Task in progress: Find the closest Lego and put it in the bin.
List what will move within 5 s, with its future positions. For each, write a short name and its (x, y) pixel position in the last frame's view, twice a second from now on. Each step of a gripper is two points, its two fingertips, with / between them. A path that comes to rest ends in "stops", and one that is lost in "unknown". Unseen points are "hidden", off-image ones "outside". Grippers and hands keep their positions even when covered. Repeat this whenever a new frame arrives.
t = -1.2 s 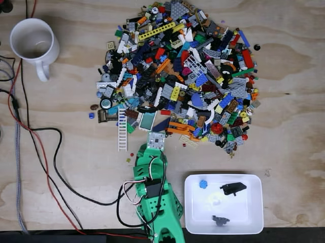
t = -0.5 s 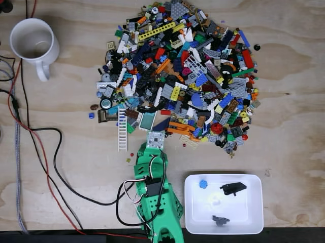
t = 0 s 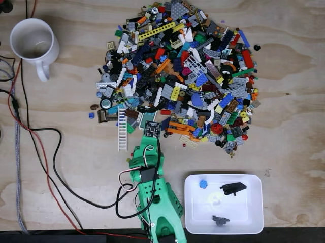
white Lego ladder: (122, 130) hidden hidden hidden hidden hidden hidden (203, 134) (242, 175) (239, 191) (235, 194)
gripper: (148, 150)/(147, 150) (127, 152)/(125, 152) (127, 151)/(122, 150) (131, 150)/(122, 149) (130, 148)/(119, 147) (130, 146)/(124, 146) (136, 138)/(130, 138) (209, 149)/(206, 143) (208, 191)/(206, 184) (202, 205)/(201, 198) (212, 205)/(211, 197)

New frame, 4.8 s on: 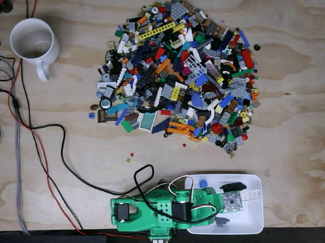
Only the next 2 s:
white Lego ladder: (238, 197) (230, 193) (221, 205) stops
gripper: (211, 205)/(210, 198) (213, 205)/(210, 191) (214, 159)/(214, 159) (151, 135)/(151, 135) (151, 137)/(151, 137)

